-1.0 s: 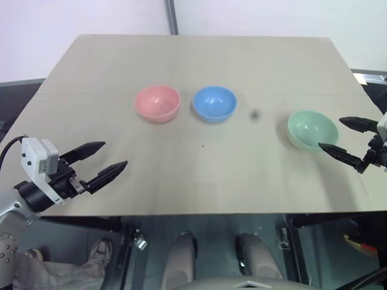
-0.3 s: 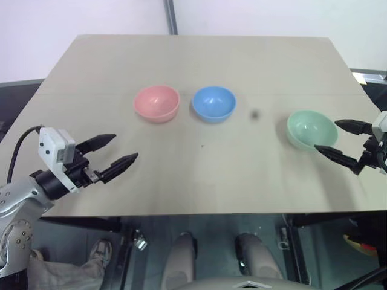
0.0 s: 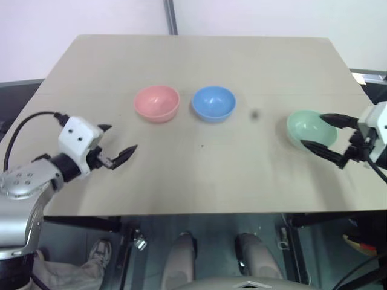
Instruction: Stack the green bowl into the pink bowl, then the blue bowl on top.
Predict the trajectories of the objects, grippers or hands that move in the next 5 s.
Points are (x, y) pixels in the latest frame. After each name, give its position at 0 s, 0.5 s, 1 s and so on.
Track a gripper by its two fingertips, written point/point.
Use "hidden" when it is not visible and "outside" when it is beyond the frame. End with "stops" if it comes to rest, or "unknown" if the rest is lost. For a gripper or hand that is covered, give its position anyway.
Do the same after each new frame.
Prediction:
pink bowl: (157, 104) (158, 103) (163, 108) (186, 135) (198, 141) (200, 140) (196, 141) stops
green bowl: (312, 130) (314, 130) (314, 129) (317, 131) (315, 130) (313, 129) (309, 129) (308, 128) (303, 123) (298, 117) (216, 117)
left gripper: (112, 126)/(138, 145) (146, 107)/(161, 133) (159, 117)/(162, 129) (179, 151)/(182, 159) (199, 153)/(196, 172) (189, 130)/(189, 158) (162, 108)/(177, 131) (149, 120)/(167, 146) (154, 126)/(167, 155) (158, 131)/(166, 164) (144, 141)/(152, 171)
right gripper: (320, 116)/(300, 141) (273, 118)/(257, 147) (266, 122)/(251, 150) (272, 123)/(255, 151) (275, 120)/(257, 147) (274, 114)/(257, 139) (267, 107)/(251, 129) (244, 99)/(233, 121) (259, 111)/(250, 125) (273, 124)/(266, 129) (209, 133)/(200, 141)

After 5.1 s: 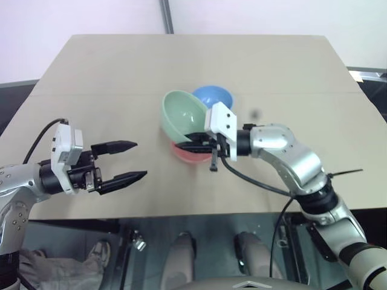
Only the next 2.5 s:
pink bowl: (196, 141) (194, 142) (191, 143) stops
green bowl: (186, 118) (191, 132) (191, 138) stops
blue bowl: (210, 103) (208, 103) (205, 103) (209, 99) (214, 91) (207, 86)
left gripper: (138, 144)/(148, 172) (133, 141)/(145, 169) (129, 142)/(143, 169) (126, 146)/(142, 173) (129, 144)/(145, 170) (135, 138)/(151, 163)
right gripper: (184, 135)/(175, 145) (206, 108)/(199, 127) (222, 95)/(219, 118) (219, 106)/(220, 121) (219, 111)/(216, 117) (217, 111)/(212, 118)

